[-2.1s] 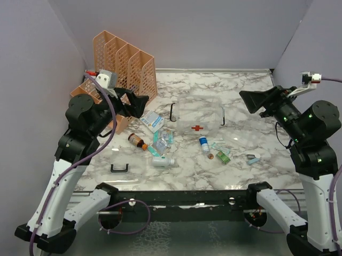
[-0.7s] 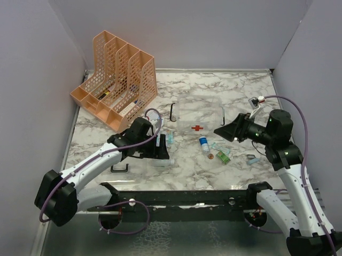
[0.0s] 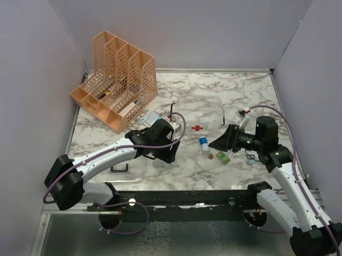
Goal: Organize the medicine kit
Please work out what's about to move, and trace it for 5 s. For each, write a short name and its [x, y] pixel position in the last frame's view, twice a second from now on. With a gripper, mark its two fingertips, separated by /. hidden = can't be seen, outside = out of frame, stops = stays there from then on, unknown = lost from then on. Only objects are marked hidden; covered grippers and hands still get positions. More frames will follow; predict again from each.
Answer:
white bottle with green label: [163, 162] [163, 162] [163, 162] [164, 162] [166, 153] [171, 131] [176, 118] [180, 108] [178, 112] [178, 111] [185, 107]
robot's left gripper: [164, 155]/[174, 160] [159, 154]/[169, 164] [162, 157]/[168, 164] [162, 158]/[169, 166] [169, 152]/[176, 158] [176, 116]/[183, 115] [181, 106]/[185, 102] [180, 105]/[184, 100] [178, 108]/[182, 103] [177, 111]/[182, 104] [157, 111]/[170, 102]
robot's right gripper: [210, 144]/[216, 144] [209, 144]/[216, 145] [209, 145]/[216, 147] [210, 144]/[217, 147] [208, 144]/[214, 147] [201, 132]/[206, 131] [184, 119]/[188, 114] [176, 117]/[181, 115] [176, 115]/[181, 113] [175, 115]/[178, 114] [184, 112]/[189, 113]

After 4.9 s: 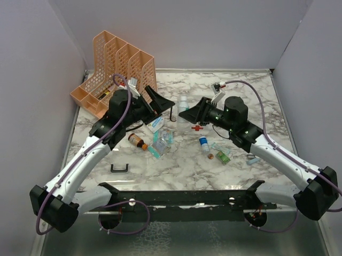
white bottle with green label: [183, 109] [189, 101] [189, 107] [186, 112] [183, 117] [182, 119] stops
robot's left gripper: [162, 113]/[174, 103] [144, 111]/[161, 107] [139, 113]/[158, 111] [141, 105]/[160, 102] [142, 106]/[160, 102] [141, 105]/[159, 102] [139, 108]/[157, 105] [131, 121]/[148, 116] [128, 139]/[140, 131] [129, 141]/[139, 134] [130, 139]/[137, 134]
robot's right gripper: [181, 113]/[185, 113] [186, 102]/[192, 105] [187, 109]/[193, 111] [181, 116]/[187, 117] [179, 120]/[186, 122] [178, 120]/[186, 123] [179, 119]/[186, 121] [185, 101]/[193, 103] [188, 97]/[196, 99] [189, 97]/[197, 100] [187, 101]/[195, 103]

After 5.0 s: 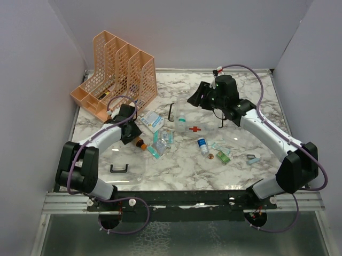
brown bottle with orange cap: [137, 141] [138, 125] [149, 113] [151, 113] [151, 113] [152, 112] [157, 108] [168, 125] [169, 129] stops
robot's left gripper: [130, 140]/[138, 135] [132, 124]/[137, 117] [144, 112]/[147, 105] [146, 113]/[149, 106] [146, 113]/[148, 105] [145, 113]/[149, 104] [135, 108]/[147, 100] [153, 115]/[164, 128] [160, 122]/[164, 138] [164, 128]/[165, 141] [165, 129]/[166, 138]
robot's right gripper: [188, 100]/[196, 102] [168, 103]/[177, 99] [151, 116]/[161, 111] [150, 115]/[159, 112] [152, 117]/[160, 115] [155, 117]/[159, 116] [161, 111]/[165, 110] [170, 126]/[174, 125] [172, 129]/[175, 128] [172, 132]/[175, 131] [172, 131]/[178, 129]

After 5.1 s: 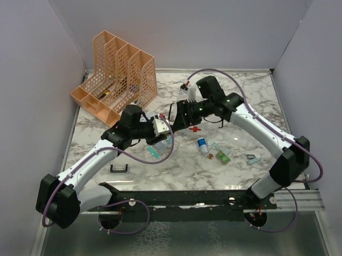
brown bottle with orange cap: [167, 130] [172, 110] [174, 104] [174, 104] [191, 100] [197, 106] [195, 115] [192, 120] [190, 122] stops
robot's left gripper: [165, 128]/[167, 137] [171, 113]/[176, 119] [173, 109]/[179, 114] [172, 107]/[181, 115] [158, 101]/[174, 108] [139, 107]/[155, 105] [138, 113]/[154, 110] [139, 115]/[155, 112] [139, 116]/[155, 113] stops
robot's right gripper: [172, 129]/[180, 127] [171, 105]/[180, 104] [170, 102]/[176, 102] [169, 105]/[174, 104] [188, 97]/[194, 99] [193, 107]/[200, 110] [188, 115]/[195, 117] [185, 119]/[192, 121] [184, 122]/[192, 124] [183, 122]/[194, 125] [186, 122]/[193, 123]

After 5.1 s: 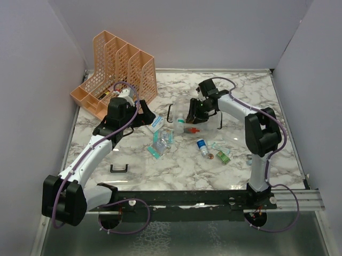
white and blue packet: [152, 121] [152, 121] [152, 121] [152, 121] [152, 121] [153, 120] [154, 119] [154, 120] [153, 120] [154, 109] [170, 103]
robot's left gripper: [139, 118]/[154, 115] [139, 118]/[155, 116] [139, 118]/[155, 116] [139, 120]/[151, 117] [141, 128]/[149, 124] [142, 128]/[149, 124] [144, 125]/[152, 120] [145, 123]/[151, 118] [146, 121]/[146, 121] [146, 109]/[147, 108] [165, 99]/[166, 99]
robot's right gripper: [186, 122]/[193, 123] [185, 122]/[193, 124] [191, 106]/[201, 107] [197, 120]/[206, 120] [195, 119]/[203, 119] [195, 118]/[203, 118] [196, 118]/[203, 117] [196, 120]/[204, 118] [197, 117]/[205, 117] [191, 112]/[200, 114] [186, 104]/[193, 104]

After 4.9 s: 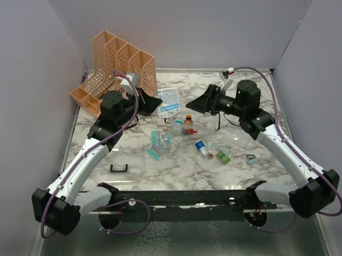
white and blue packet: [168, 102] [179, 105] [180, 105] [192, 94] [205, 107] [206, 117] [207, 120] [206, 121] [204, 122] stops
robot's left gripper: [161, 100]/[161, 100] [172, 100]/[172, 100] [170, 100]/[173, 101] [147, 105]/[160, 105] [144, 110]/[157, 109] [145, 112]/[159, 110] stops
robot's right gripper: [187, 105]/[195, 106] [186, 103]/[189, 103] [187, 106]/[187, 106] [197, 97]/[198, 97] [206, 108]/[207, 108] [207, 110]/[208, 110] [208, 115]/[209, 115] [207, 116]/[208, 117] [198, 115]/[203, 116] stops

